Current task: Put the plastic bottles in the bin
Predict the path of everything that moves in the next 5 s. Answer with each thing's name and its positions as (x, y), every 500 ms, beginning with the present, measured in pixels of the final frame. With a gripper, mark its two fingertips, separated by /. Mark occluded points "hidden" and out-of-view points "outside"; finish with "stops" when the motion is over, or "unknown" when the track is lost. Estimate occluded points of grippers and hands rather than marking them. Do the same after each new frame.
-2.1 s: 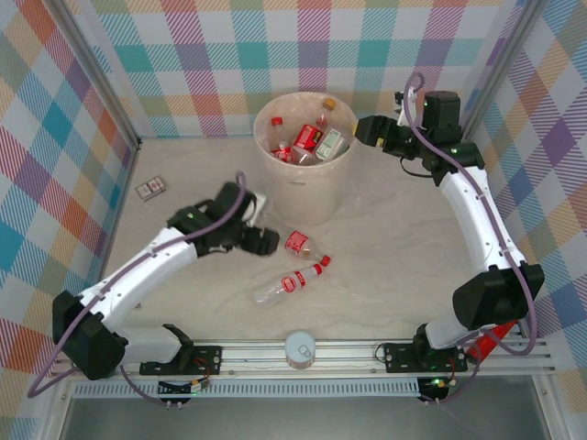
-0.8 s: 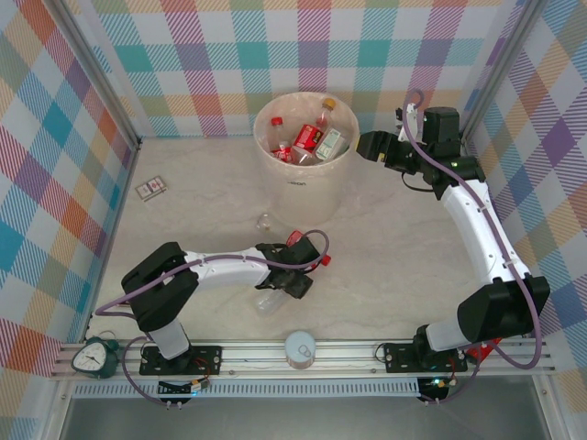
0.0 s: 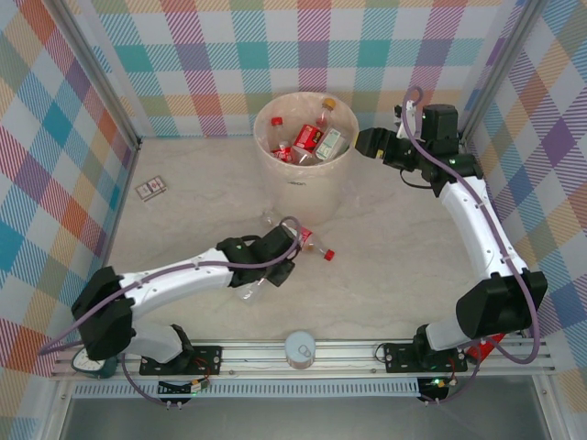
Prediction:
slim clear bottle with round red logo: (269, 271) (231, 196) (259, 156) (287, 116) (291, 126) (291, 134) stops
clear cola bottle with wide red label: (297, 235) (294, 238) (291, 242) (288, 246) (290, 244) (289, 244) (290, 243) (291, 243) (291, 243) (289, 245) (284, 246)
robot's left gripper: (272, 256)/(284, 265) (230, 183)/(245, 188) (274, 87)/(292, 92) (291, 82)/(307, 87) (283, 105)/(308, 113) (291, 117)/(302, 119) (284, 105)/(307, 109) (221, 97)/(256, 95) (225, 223)/(246, 204) (260, 243)/(274, 222) (269, 248)/(278, 233)
robot's right gripper: (354, 142)/(371, 148) (353, 140)/(369, 147) (346, 145)/(360, 153) stops

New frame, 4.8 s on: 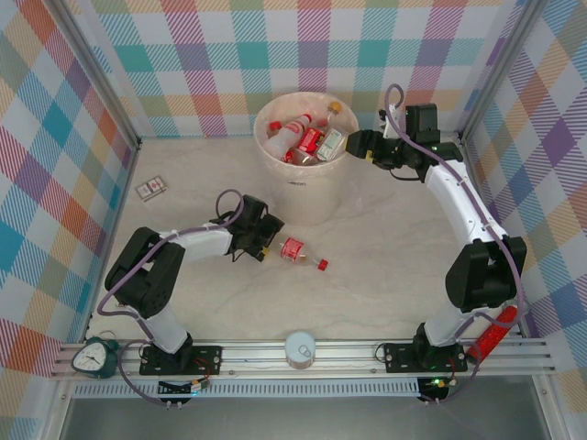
clear cola bottle with wide red label: (287, 247) (280, 244) (219, 181) (214, 121) (248, 110) (265, 117) (273, 117) (278, 117) (281, 114) (284, 113) (288, 112)
robot's left gripper: (269, 249)/(281, 230) (261, 242)/(270, 227) (193, 174)/(206, 160) (179, 117)/(196, 105) (245, 95)/(264, 94) (256, 103)/(274, 104) (267, 101)/(285, 105) (272, 122)/(304, 132) (253, 95)/(290, 102) (258, 102)/(278, 104) (277, 106)/(296, 109)

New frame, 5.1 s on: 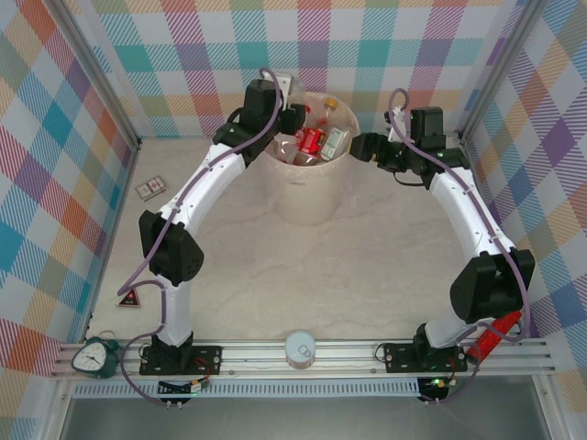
clear cola bottle with wide red label: (289, 112) (302, 121) (296, 121) (300, 124) stops
robot's left gripper: (282, 107)/(300, 111) (292, 127)/(318, 136) (284, 115)/(316, 126) (286, 93)/(306, 97) (285, 107)/(304, 110) (272, 106)/(302, 112) (195, 123)/(233, 120) (164, 223)/(198, 216) (172, 224)/(203, 217) (181, 217)/(212, 212) (184, 218)/(215, 215)
robot's right gripper: (349, 149)/(366, 155) (349, 148)/(366, 155) (349, 142)/(367, 148) (353, 139)/(370, 145) (354, 144)/(372, 150) (354, 144)/(372, 150) (369, 142)/(395, 149) (385, 190)/(415, 197) (386, 222)/(417, 224) (386, 212)/(416, 212) (388, 212)/(418, 212)

